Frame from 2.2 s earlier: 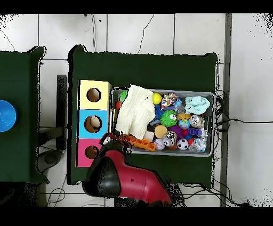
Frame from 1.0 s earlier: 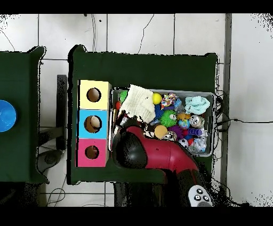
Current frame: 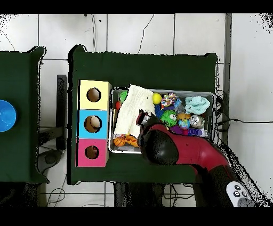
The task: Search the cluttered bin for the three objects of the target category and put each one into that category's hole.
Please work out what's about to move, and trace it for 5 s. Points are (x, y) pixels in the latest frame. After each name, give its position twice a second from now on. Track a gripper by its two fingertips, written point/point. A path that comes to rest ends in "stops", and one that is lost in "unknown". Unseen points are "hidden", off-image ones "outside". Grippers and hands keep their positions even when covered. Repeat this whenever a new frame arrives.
gripper: (146, 111)/(155, 114) (146, 110)/(155, 113) (152, 103)/(161, 106) (158, 100)/(167, 103) (160, 100)/(169, 102) (164, 99)/(173, 102) (170, 96)/(179, 98) (173, 93)/(182, 95) (173, 90)/(182, 92) (175, 86)/(184, 88) (178, 84)/(187, 85)

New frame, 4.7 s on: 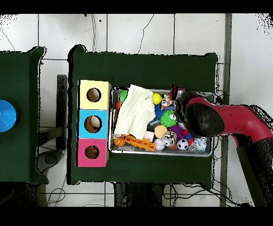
gripper: (176, 85)/(184, 87) (179, 83)/(188, 84) (181, 82)/(190, 83) (180, 84)/(189, 84) (180, 81)/(189, 82) (178, 78)/(187, 79) (173, 80)/(182, 80) (175, 82)/(183, 82) (185, 83)/(193, 84) (187, 84)/(195, 85) (181, 91)/(190, 91)

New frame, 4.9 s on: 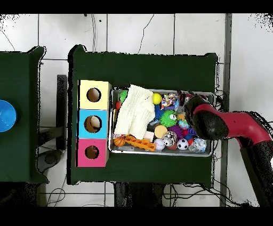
gripper: (182, 89)/(191, 90) (178, 98)/(186, 98) (177, 101)/(185, 101) (173, 102)/(181, 101) (173, 103)/(181, 102) (182, 106)/(190, 105) (180, 107)/(187, 106) (169, 106)/(176, 105) (172, 109)/(179, 108) (178, 110)/(185, 110) (176, 111)/(184, 110)

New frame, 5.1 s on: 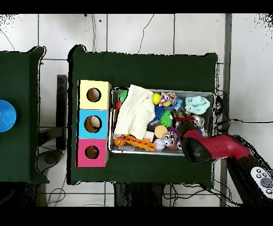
gripper: (175, 111)/(182, 110) (169, 113)/(177, 112) (171, 114)/(179, 113) (177, 114)/(185, 113) (180, 114)/(187, 114) (179, 114)/(186, 113) (188, 118)/(196, 118) (192, 121)/(200, 120) (178, 121)/(186, 121) (177, 123)/(184, 122) (184, 122)/(192, 122)

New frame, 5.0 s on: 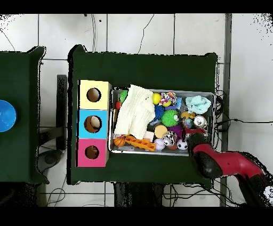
gripper: (184, 122)/(192, 122) (184, 120)/(192, 120) (175, 113)/(183, 112) (182, 110)/(189, 109) (191, 112)/(199, 112) (181, 112)/(189, 112) (178, 109)/(186, 109) (180, 108)/(187, 108) (184, 110)/(191, 110) (186, 112)/(193, 112) (187, 113)/(187, 113)

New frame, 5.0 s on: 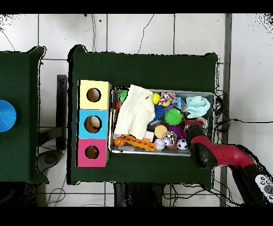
brown plush dog: (190, 117) (187, 119) (189, 122) (190, 123) (190, 125) (189, 130) (188, 135) (183, 134) (169, 136) (161, 143) (154, 150)
grey and white plush animal: (201, 123) (199, 122) (200, 123) (199, 123) (197, 124) (196, 124) stops
gripper: (188, 113)/(188, 113) (184, 114)/(184, 114) (187, 117)/(187, 117) (189, 120)/(189, 120) (189, 122)/(189, 122) (189, 127)/(189, 127) (190, 132)/(190, 132) (184, 130)/(184, 130) (169, 132)/(169, 132) (160, 140)/(160, 140) (153, 147)/(153, 147)

